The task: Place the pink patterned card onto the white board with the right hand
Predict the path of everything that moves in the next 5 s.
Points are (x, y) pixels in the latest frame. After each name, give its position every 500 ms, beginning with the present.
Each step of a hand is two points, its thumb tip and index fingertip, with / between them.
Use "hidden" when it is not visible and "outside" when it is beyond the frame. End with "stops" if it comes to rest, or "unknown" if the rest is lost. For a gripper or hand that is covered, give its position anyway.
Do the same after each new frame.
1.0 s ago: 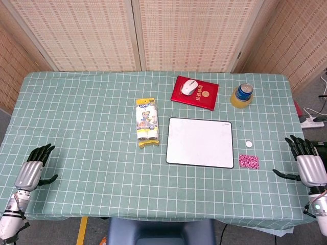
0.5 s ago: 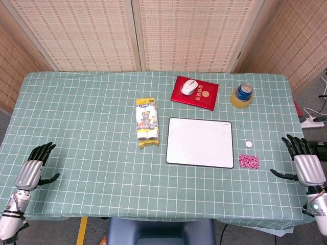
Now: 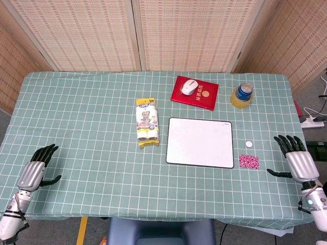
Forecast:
pink patterned card: (249, 162) (249, 162) (249, 162) (249, 162) (249, 162) (249, 162) (249, 162) (249, 162) (248, 161) (229, 151) (203, 142)
right robot hand: (267, 169)/(274, 137) (266, 167)/(265, 144) (262, 171)/(260, 150) (256, 171)/(257, 155) (253, 171)/(254, 155) (251, 170)/(252, 155) (250, 169)/(251, 155) (249, 169)/(251, 155) (249, 167)/(250, 155) (231, 158)/(231, 144) (205, 149)/(205, 136)

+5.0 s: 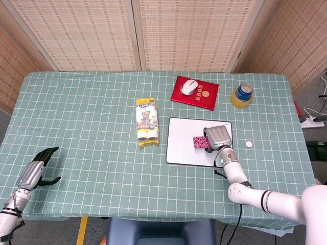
small white round magnet: (249, 144) (249, 144) hidden (249, 144) (249, 144) (249, 144) (244, 143) (230, 142) (209, 142) (206, 141) (206, 141)
right robot hand: (205, 149)/(205, 136) (206, 152)/(203, 130) (241, 144)/(244, 131) (251, 147)/(253, 138) (248, 148)/(250, 140) (247, 148)/(248, 140) (242, 147)/(244, 140) (229, 146)/(230, 139) (208, 146)/(208, 139) (208, 144)/(208, 136) (221, 141)/(221, 129)

